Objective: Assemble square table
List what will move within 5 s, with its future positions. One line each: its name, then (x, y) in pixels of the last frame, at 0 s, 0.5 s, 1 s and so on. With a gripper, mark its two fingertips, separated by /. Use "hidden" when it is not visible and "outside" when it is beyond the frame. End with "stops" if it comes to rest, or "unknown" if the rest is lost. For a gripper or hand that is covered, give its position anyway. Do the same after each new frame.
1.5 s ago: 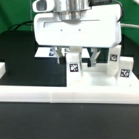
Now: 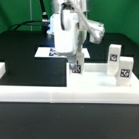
gripper: (75, 65)/(74, 68) (79, 65)/(73, 68) (77, 63)/(79, 69) (72, 64)/(83, 69) (67, 66)/(79, 70) (71, 66)/(75, 69) (75, 66)/(72, 70) (76, 68)/(68, 71) (75, 65)/(74, 71) (68, 65)/(84, 69) (67, 67)/(89, 69)

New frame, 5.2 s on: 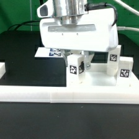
gripper: (70, 67)/(85, 69) (75, 68)/(80, 70) (79, 68)/(75, 72) (79, 67)/(83, 74) (74, 67)/(88, 73) (67, 68)/(90, 72) (72, 69)/(81, 72) (76, 69)/(77, 72) (80, 69)/(76, 73) (73, 67)/(80, 74) (68, 67)/(87, 72)

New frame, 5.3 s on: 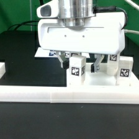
gripper: (67, 69)/(92, 71) (72, 69)/(87, 72) (77, 69)/(81, 72) (81, 69)/(77, 73) (79, 68)/(81, 75) (74, 69)/(86, 75) (68, 67)/(91, 72) (74, 68)/(81, 71) (79, 68)/(76, 72) (79, 67)/(74, 72) (79, 67)/(72, 71)

